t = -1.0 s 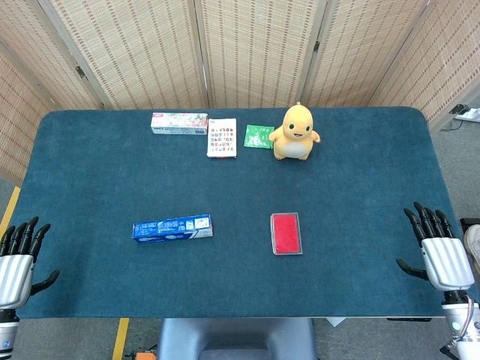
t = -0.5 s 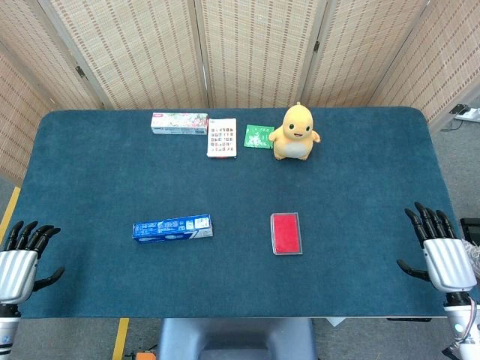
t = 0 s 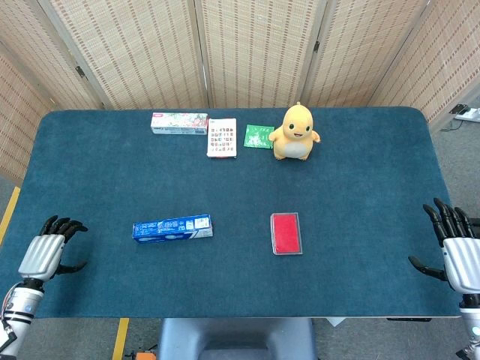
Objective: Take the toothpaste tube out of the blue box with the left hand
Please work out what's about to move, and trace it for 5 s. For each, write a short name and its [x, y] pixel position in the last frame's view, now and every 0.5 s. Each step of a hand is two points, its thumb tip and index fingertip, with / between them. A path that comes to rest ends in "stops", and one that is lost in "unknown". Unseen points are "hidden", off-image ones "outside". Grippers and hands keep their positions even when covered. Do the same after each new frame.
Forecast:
blue toothpaste box: [173, 229] [173, 229] [173, 229] [173, 229] [174, 229] [178, 229] [176, 227] [157, 207] [128, 175] [143, 186] [169, 213]
blue and white toothpaste tube: hidden hidden hidden hidden hidden hidden hidden [178, 221] [181, 211] [180, 214] [181, 211]
left robot hand: [86, 263]/[87, 229] [97, 250]/[94, 220] [134, 250]/[133, 221] [140, 246]/[139, 221] [142, 240]/[141, 220] [146, 239]/[144, 220] [143, 230]/[146, 209] [129, 202]/[136, 179] [112, 175]/[119, 155] [114, 186]/[119, 164] [135, 221]/[134, 201]
right robot hand: [409, 257]/[423, 205] [407, 259]/[420, 207] [408, 262]/[421, 209] [408, 264]/[421, 212] [408, 265]/[421, 212] [407, 264]/[420, 212] [404, 265]/[416, 213] [401, 265]/[412, 213] stops

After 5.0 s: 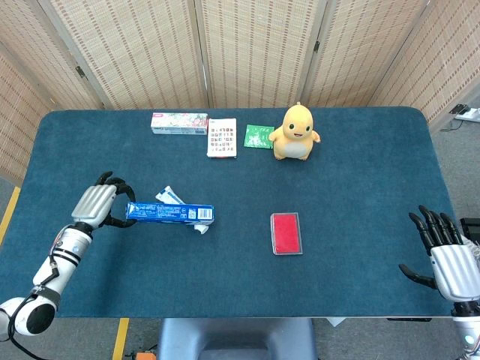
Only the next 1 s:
blue toothpaste box: [169, 213] [169, 230] [168, 245]
left robot hand: [135, 221]/[134, 201] [141, 240]/[149, 192] [90, 236]/[87, 183]

